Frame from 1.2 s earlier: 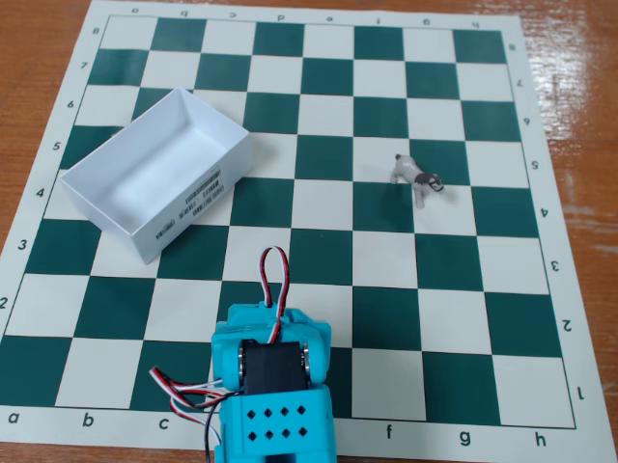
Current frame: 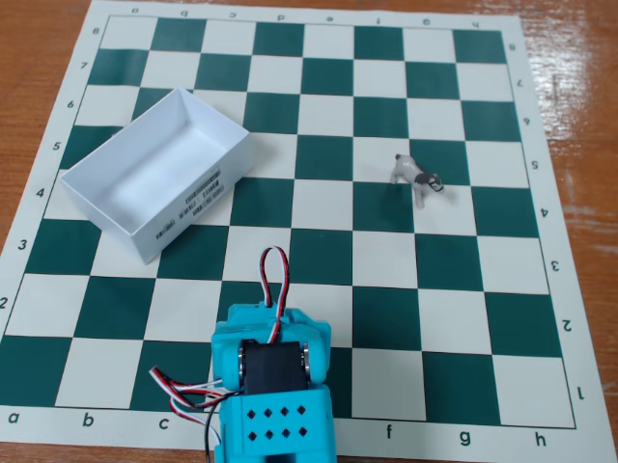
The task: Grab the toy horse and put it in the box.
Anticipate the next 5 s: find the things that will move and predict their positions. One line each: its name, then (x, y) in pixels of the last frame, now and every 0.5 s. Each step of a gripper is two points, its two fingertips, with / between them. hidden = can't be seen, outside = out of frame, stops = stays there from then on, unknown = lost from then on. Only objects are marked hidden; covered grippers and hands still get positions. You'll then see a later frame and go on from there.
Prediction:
gripper: outside outside (303, 419)/outside (317, 354)/(299, 403) (345, 304)/(311, 337) (356, 311)/(314, 325) (371, 292)/(331, 302) (370, 299)/(330, 307) (373, 299)/(335, 307) (375, 298)/(366, 300) (303, 264)/(297, 272)

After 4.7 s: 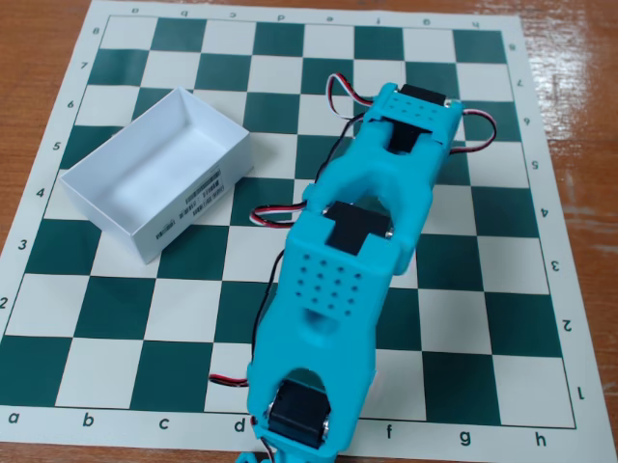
gripper: (367, 294)/(358, 297) (250, 247)/(246, 256) (175, 198)/(175, 208) (182, 203)/(185, 248) (245, 235)/(246, 288) (293, 384)/(284, 441) outside outside stops

